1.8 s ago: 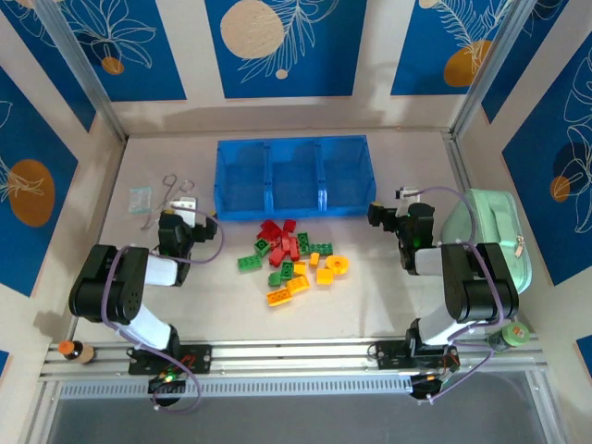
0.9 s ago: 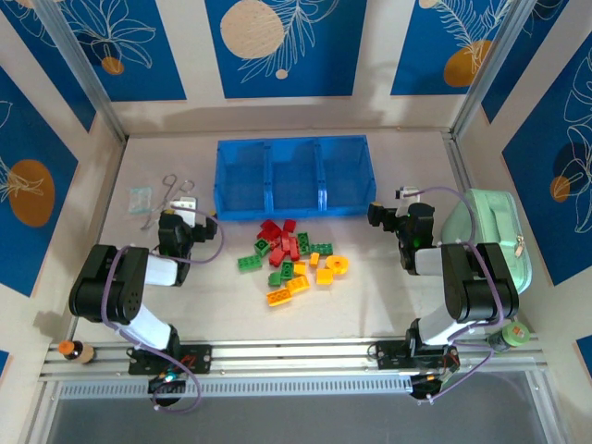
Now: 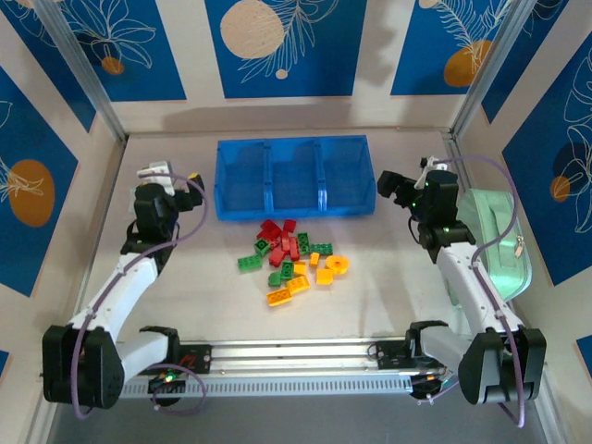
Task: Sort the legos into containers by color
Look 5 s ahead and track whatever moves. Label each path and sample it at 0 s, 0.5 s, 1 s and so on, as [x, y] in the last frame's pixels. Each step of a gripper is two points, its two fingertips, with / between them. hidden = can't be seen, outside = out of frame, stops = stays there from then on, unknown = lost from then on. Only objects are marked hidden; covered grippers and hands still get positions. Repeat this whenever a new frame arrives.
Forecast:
robot's left gripper: [158, 183]/[193, 177] [199, 214]/[229, 212] [223, 238]/[249, 239] [232, 262]/[258, 264] [236, 264]/[262, 263] [243, 262]/[266, 262] [242, 262]/[263, 262] [240, 264]/[261, 265] [240, 260]/[259, 262] [245, 233]/[265, 235] [245, 201]/[265, 203]
robot's right gripper: [387, 176]/[417, 185] [359, 205]/[387, 210] [345, 228]/[373, 229] [338, 241]/[365, 242] [337, 244]/[365, 245] [341, 247]/[368, 248] [341, 246]/[368, 247] [340, 246]/[367, 247] [340, 247]/[367, 249] [339, 252]/[366, 253] [340, 256]/[367, 258]

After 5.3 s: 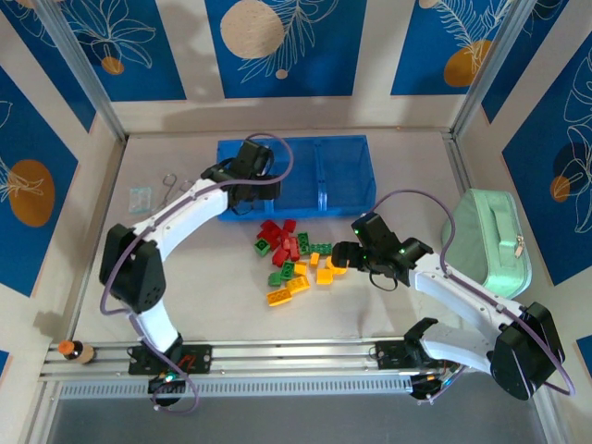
square green lego brick: [262, 247] [262, 247] [262, 247] [262, 247] hidden hidden hidden hidden hidden [293, 191] [293, 191]
robot's left gripper: [253, 186]/[273, 187] [284, 174]/[303, 177] [284, 168]/[311, 172] [242, 215]/[270, 219] [206, 261]/[232, 261] [198, 269]/[224, 268] [198, 269]/[224, 268] [203, 267]/[228, 266] [214, 269]/[237, 269] [220, 271]/[242, 271] [242, 248]/[263, 249]
robot's right gripper: [340, 256]/[367, 258] [340, 258]/[367, 260] [339, 260]/[366, 262] [301, 260]/[327, 251] [258, 255]/[278, 241] [252, 252]/[268, 238] [257, 250]/[265, 243] [272, 209]/[281, 204] [292, 183]/[303, 180] [288, 184]/[308, 178] [307, 209]/[327, 204]

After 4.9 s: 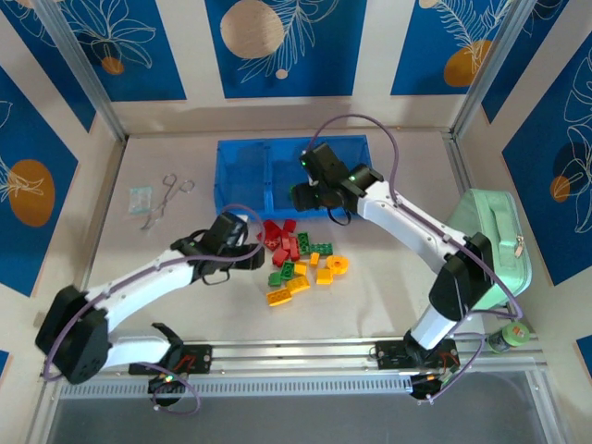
long red lego brick: [268, 239] [268, 239] [267, 241] hidden hidden hidden hidden hidden [241, 189] hidden [241, 189]
robot's left gripper: [237, 254]/[258, 255] [252, 236]/[269, 237] [251, 235]/[267, 236] [222, 243]/[244, 241] [230, 248]/[256, 249] [236, 251]/[255, 253] [238, 217]/[257, 218] [234, 181]/[252, 181] [224, 171]/[252, 170] [234, 213]/[260, 216] [267, 249]/[288, 255]
robot's right gripper: [302, 199]/[322, 194] [319, 225]/[338, 222] [324, 227]/[342, 225] [317, 228]/[335, 226] [317, 230]/[338, 228] [321, 235]/[342, 233] [330, 246]/[350, 244] [333, 253]/[353, 252] [326, 257]/[346, 256] [312, 248]/[331, 246] [323, 245]/[342, 244]

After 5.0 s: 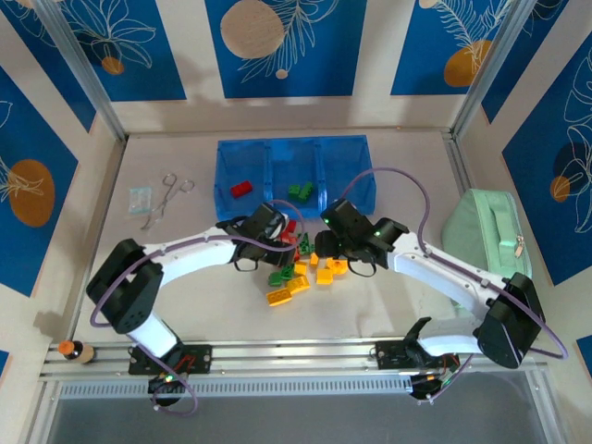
short red lego brick: hidden hidden [277, 258] [265, 246] [245, 212] [238, 187] hidden [243, 198] stops
robot's left gripper: [267, 249]/[288, 256] [271, 253]/[290, 259] [275, 251]/[287, 255] [267, 240]/[277, 242] [234, 198]/[244, 198] [228, 169]/[249, 169] [242, 190]/[265, 194] [234, 255]/[256, 258] [215, 260]/[239, 259] [206, 258]/[230, 256] [203, 259]/[227, 257]
robot's right gripper: [324, 245]/[342, 245] [331, 250]/[349, 250] [334, 253]/[352, 254] [335, 253]/[352, 254] [334, 255]/[352, 256] [336, 255]/[354, 256] [336, 257]/[355, 258] [317, 269]/[341, 264] [278, 285]/[306, 269] [269, 301]/[298, 289] [271, 305]/[293, 296]

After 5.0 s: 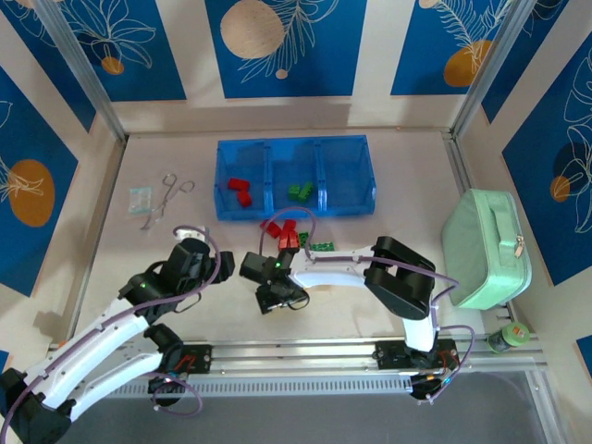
robot's left gripper: [203, 259]/[227, 257] [203, 259]/[227, 257] [206, 259]/[230, 258] [220, 268]/[243, 268] [226, 272]/[248, 273] [237, 276]/[259, 280] [266, 276]/[285, 282] [270, 282]/[284, 287] [271, 281]/[280, 284] [273, 260]/[282, 263] [275, 196]/[285, 198]
robot's right gripper: [271, 305]/[293, 296] [273, 304]/[292, 296] [292, 247]/[312, 243] [336, 197]/[355, 199] [330, 177]/[357, 179] [326, 185]/[356, 186] [322, 222]/[351, 222] [333, 235]/[362, 237] [339, 239]/[368, 242] [341, 242]/[369, 246] [341, 265]/[370, 268]

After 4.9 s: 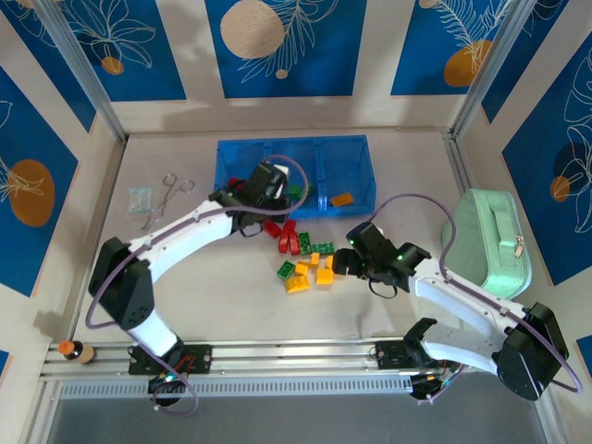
rounded yellow lego piece: [337, 265] [337, 265] [337, 265] [337, 265] [337, 265] [339, 261] [355, 206] [347, 174] [343, 170] stops
robot's left gripper: [274, 204]/[284, 206] [274, 177]/[289, 181] [265, 178]/[285, 183] [249, 227]/[268, 232] [238, 246]/[257, 249] [236, 252]/[255, 254] [240, 263]/[258, 268] [236, 268]/[255, 273] [230, 270]/[250, 276] [250, 272]/[269, 281] [270, 272]/[288, 281]
robot's right gripper: [342, 262]/[371, 266] [343, 268]/[372, 272] [341, 270]/[371, 273] [333, 264]/[364, 268] [327, 262]/[356, 266] [336, 263]/[353, 265] [353, 206]/[371, 210] [342, 172]/[358, 175] [332, 160]/[360, 164] [331, 186]/[362, 188] [330, 249]/[359, 251]

